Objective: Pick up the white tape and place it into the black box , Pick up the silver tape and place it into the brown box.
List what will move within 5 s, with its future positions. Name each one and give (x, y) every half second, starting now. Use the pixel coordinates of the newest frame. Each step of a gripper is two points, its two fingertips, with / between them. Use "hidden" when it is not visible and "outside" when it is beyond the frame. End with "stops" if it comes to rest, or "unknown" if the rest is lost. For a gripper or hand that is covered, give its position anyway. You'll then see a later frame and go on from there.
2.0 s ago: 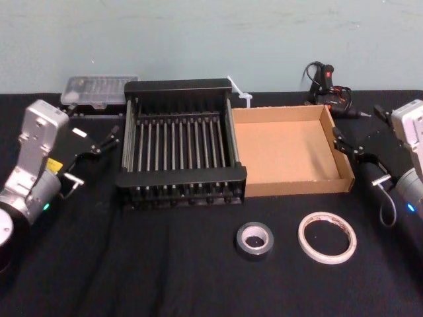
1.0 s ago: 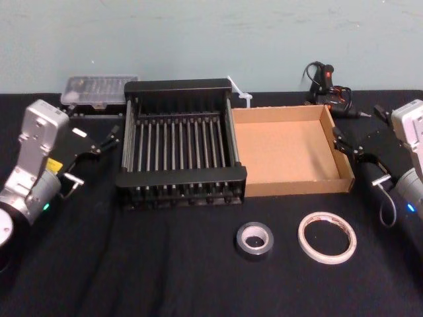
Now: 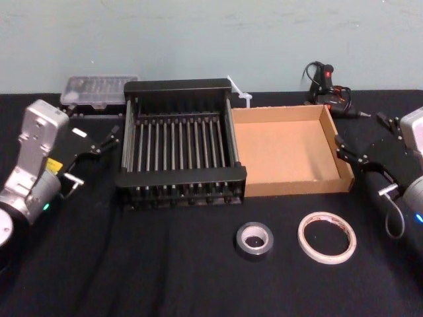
robot's right gripper: (328, 136)/(366, 116) (329, 151)/(368, 131) (331, 173)/(367, 152) (327, 201)/(362, 180) (321, 221)/(354, 201) (321, 227)/(353, 208) (322, 228)/(354, 209) (323, 227)/(353, 210) (330, 223)/(346, 214) (338, 220)/(341, 218) (338, 220)/(341, 218)

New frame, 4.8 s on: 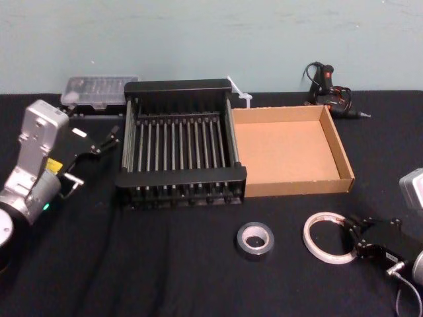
white tape roll: (331, 238) (331, 236) (333, 221) (335, 206) (331, 189) (300, 165) (269, 142) (241, 121) (220, 114) (202, 112) (198, 122)
robot's right gripper: (338, 220)/(341, 218) (337, 219)/(341, 217) (338, 207)/(342, 205) (346, 187)/(350, 185) (345, 174)/(348, 173) (323, 151)/(327, 149) (291, 132)/(295, 131) (251, 104)/(254, 103) (229, 99)/(233, 97) (209, 95)/(212, 93) (199, 102)/(202, 99)

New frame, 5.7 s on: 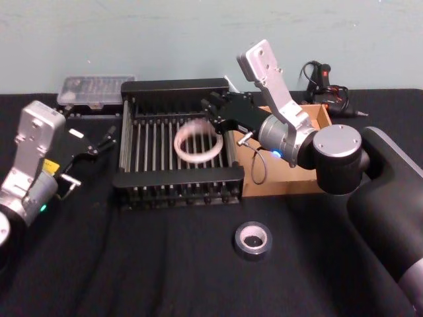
robot's right gripper: (196, 103)/(204, 98) (188, 108)/(210, 92) (185, 111)/(215, 89) (190, 119)/(220, 96) (205, 127)/(237, 102) (237, 164)/(271, 138) (246, 193)/(277, 166) (244, 210)/(274, 184) (241, 219)/(270, 195) (242, 225)/(270, 201) (239, 229)/(266, 204)

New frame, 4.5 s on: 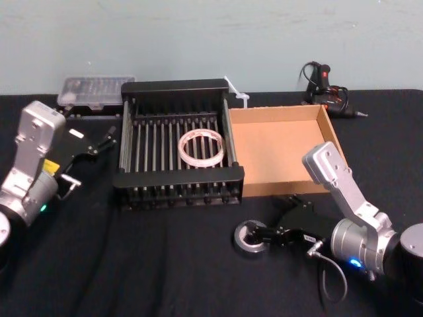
silver tape roll: (252, 239) (250, 238) (249, 237) (249, 236) (251, 234) (252, 233) (253, 232) (256, 231) (255, 229) (250, 223) (247, 217)
robot's right gripper: (242, 225)/(270, 201) (239, 229)/(266, 204) (240, 227)/(264, 206) (242, 226)/(264, 207) (243, 225)/(263, 208) (245, 224)/(261, 209) (245, 223)/(258, 210) (248, 220)/(255, 213) (247, 218)/(253, 212) (242, 213)/(248, 207) (239, 208)/(245, 202)

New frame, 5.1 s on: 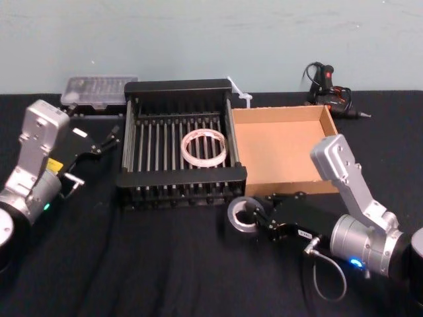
silver tape roll: (246, 216) (243, 195) (245, 168) (253, 141) (263, 125) (268, 130) (271, 139) (270, 138) (273, 145) (277, 147) (279, 148)
robot's right gripper: (238, 204)/(244, 199) (236, 183)/(242, 177) (241, 154)/(248, 149) (254, 130)/(261, 127) (265, 117)/(273, 115) (270, 122)/(277, 121) (271, 131)/(278, 129) (271, 130)/(278, 129) (264, 131)/(283, 127) (257, 133)/(291, 124) (264, 137)/(301, 126)

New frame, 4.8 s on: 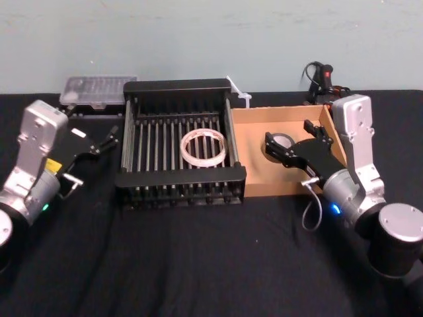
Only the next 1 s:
robot's right gripper: (260, 135)/(296, 124) (269, 141)/(307, 130) (279, 153)/(318, 141)

